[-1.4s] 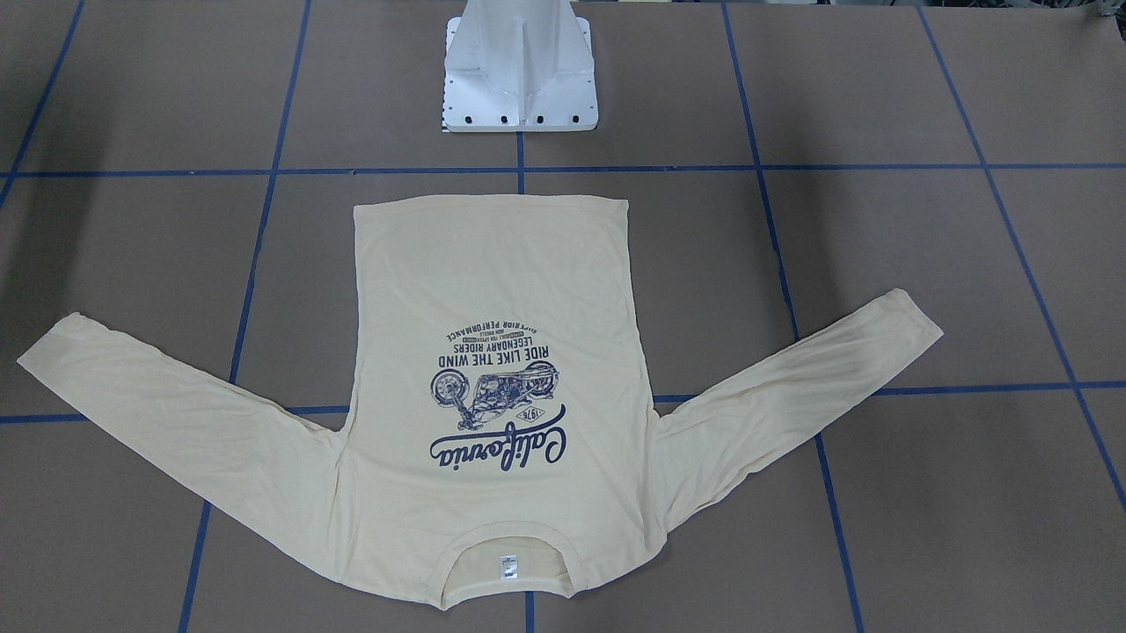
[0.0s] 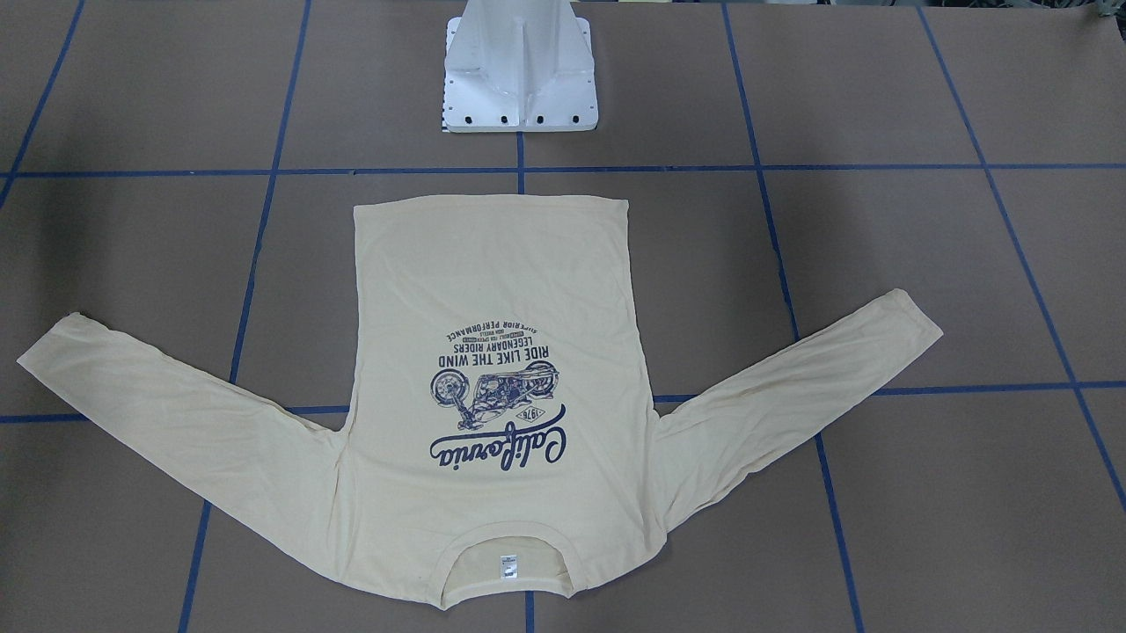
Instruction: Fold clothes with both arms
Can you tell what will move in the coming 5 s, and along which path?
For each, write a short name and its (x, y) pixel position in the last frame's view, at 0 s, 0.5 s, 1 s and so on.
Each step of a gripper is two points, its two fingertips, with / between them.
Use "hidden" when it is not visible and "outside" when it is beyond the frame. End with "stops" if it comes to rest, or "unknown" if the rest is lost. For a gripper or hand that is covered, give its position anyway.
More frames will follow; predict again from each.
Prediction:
robot's right gripper: outside outside (64, 329)/outside (51, 342)/outside (48, 353)/outside (52, 357)/(2, 365) (60, 358)/(15, 365) (59, 358)/(17, 365) (55, 359)/(22, 364) (41, 361)/(36, 362) (45, 360)/(43, 360)

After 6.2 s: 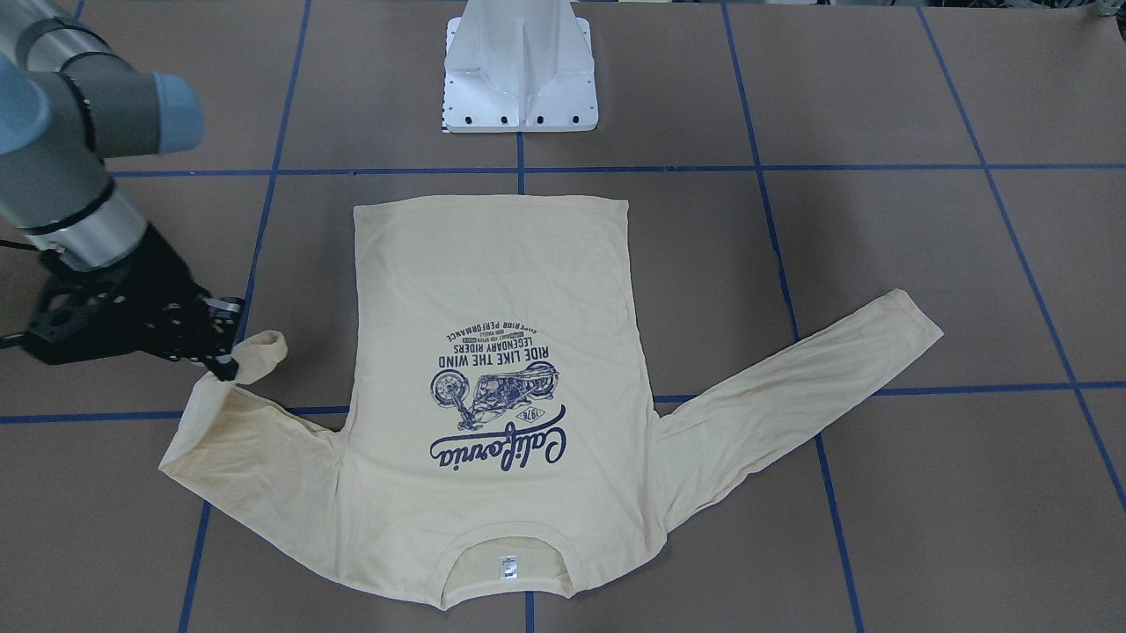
cream long-sleeve printed shirt: (507, 411) (525, 410) (542, 408) stops
robot's left gripper: outside outside outside outside outside outside/(1118, 274) (1111, 317)/(1039, 293) (1047, 305)/(982, 288) (988, 305)/(926, 290) (946, 305)/(887, 291) (927, 308)/(881, 297)
robot's right gripper: (230, 374)/(229, 375) (438, 423)/(436, 423) (597, 433)/(595, 433) (658, 418)/(657, 418) (687, 414)/(667, 414) (705, 420)/(633, 417) (578, 420)/(495, 418) (335, 386)/(249, 394) (177, 323)/(90, 338) (142, 303)/(59, 319) (142, 303)/(59, 319)

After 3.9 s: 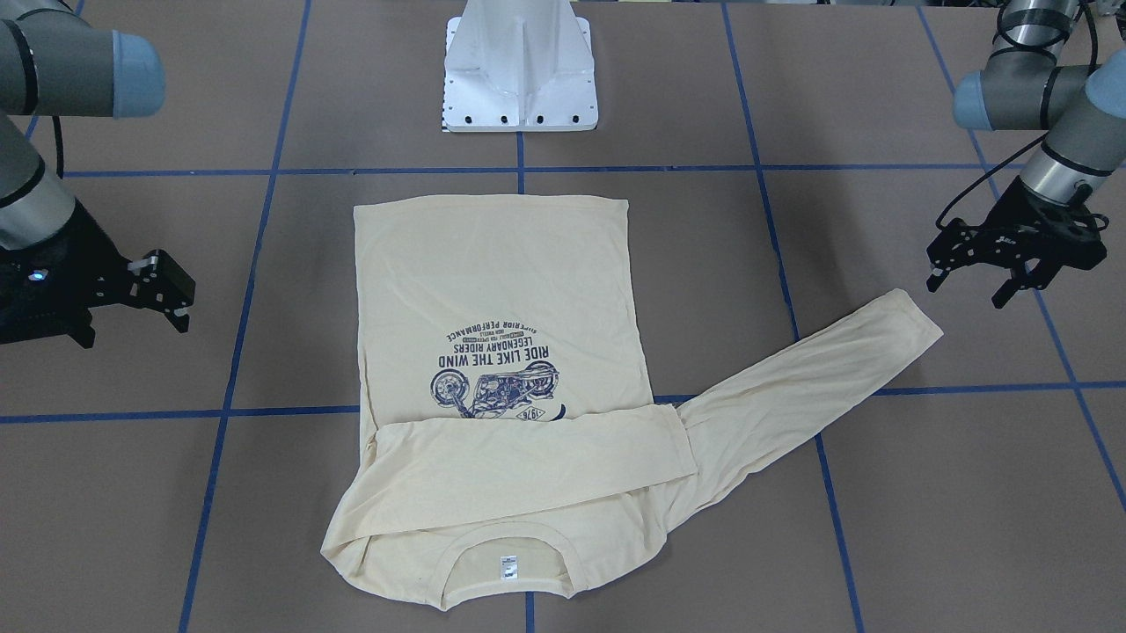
cream long-sleeve printed shirt: (545, 408) (545, 408) (545, 408) (545, 408) (545, 408) (542, 409) (540, 409) (533, 409) (522, 408) (511, 406) (509, 406)
robot's left gripper: (994, 305)/(933, 290) (950, 305)/(890, 291) (930, 308)/(880, 296) (916, 307)/(888, 300) (903, 303)/(902, 303) (896, 300)/(896, 300) (852, 320)/(852, 320) (760, 354)/(760, 354) (655, 355)/(654, 355) (523, 397)/(522, 397) (434, 403)/(434, 403)
robot's right gripper: (189, 331)/(102, 345) (143, 304)/(60, 320) stops

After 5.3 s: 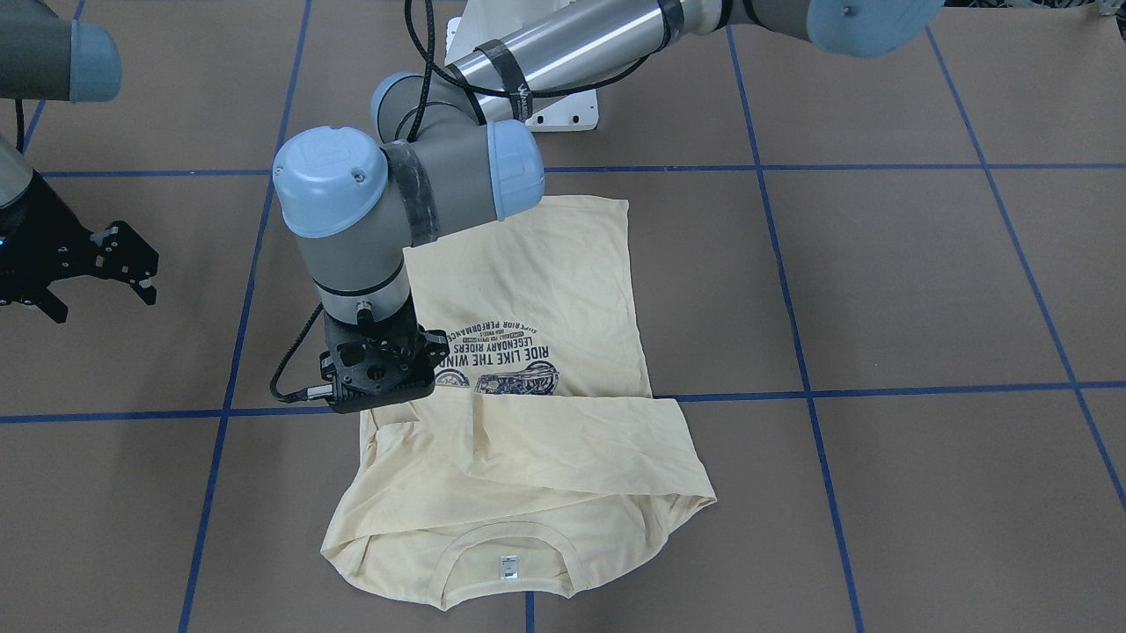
robot's left gripper: (403, 397)/(403, 397) (378, 389)/(336, 400) (405, 372)/(327, 381) (541, 336)/(473, 329) (666, 281)/(604, 266) (676, 244)/(618, 232) (647, 213)/(596, 207) (633, 204)/(596, 200) stops
robot's right gripper: (151, 300)/(69, 317) (157, 301)/(75, 317) (177, 303)/(95, 319) (244, 294)/(169, 304) (313, 257)/(245, 261) (340, 205)/(277, 207) (348, 190)/(286, 192) stops

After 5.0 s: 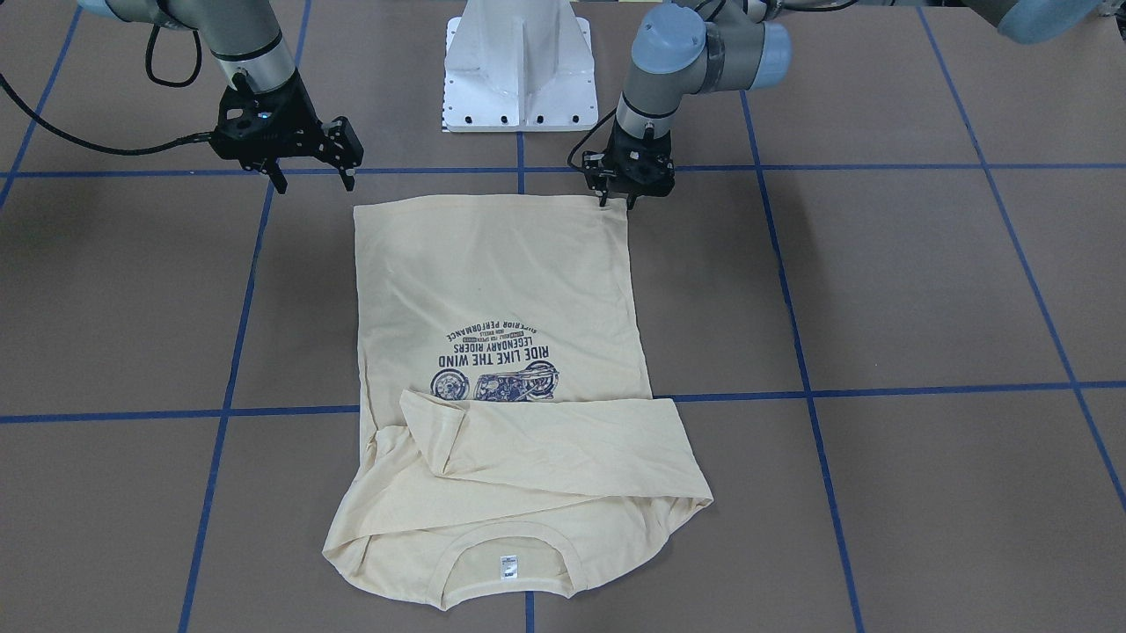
cream long-sleeve printed shirt: (509, 406) (509, 406) (509, 406) (509, 405) (509, 404) (509, 403) (509, 402) (509, 402) (509, 401) (510, 388) (517, 313)
robot's left gripper: (628, 205)/(604, 203) (614, 202)/(612, 202) (608, 196)/(607, 196) (605, 190)/(603, 190) (602, 186)/(601, 186) (602, 180)/(601, 180) (603, 173)/(602, 173) (603, 172)/(602, 172) (603, 172)/(601, 172) (604, 156)/(603, 156) (616, 83)/(614, 83)
robot's right gripper: (350, 189)/(288, 192) (350, 190)/(288, 192) (357, 195)/(296, 197) (363, 202)/(304, 205) (382, 200)/(329, 202) (384, 201)/(350, 202) (377, 208)/(348, 208) (378, 209)/(354, 209) (367, 210)/(367, 210) (375, 188)/(374, 188) (380, 93)/(380, 93)

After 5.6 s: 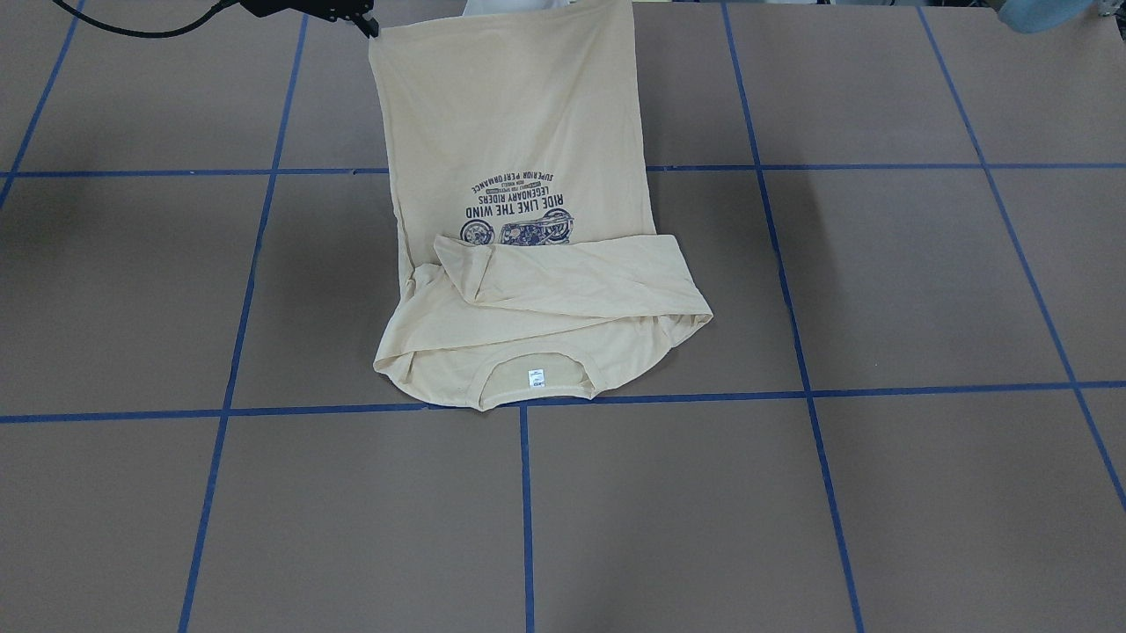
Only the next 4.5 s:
cream long-sleeve printed shirt: (526, 211) (530, 242) (533, 272) (537, 302) stops
robot's left gripper: outside (634, 78)/(633, 78) (669, 170)/(668, 170) (679, 217)/(677, 217) (680, 293)/(679, 292) (693, 308)/(691, 308) (700, 312)/(677, 309) (724, 300)/(663, 289) (706, 244)/(649, 235) (667, 212)/(618, 206)
robot's right gripper: (374, 38)/(374, 38) (383, 126)/(382, 126) (394, 222)/(393, 222) (392, 255)/(392, 255) (407, 307)/(407, 306) (401, 332)/(401, 332) (400, 344)/(380, 342) (400, 345)/(332, 341) (380, 351)/(309, 350) (377, 351)/(307, 350)

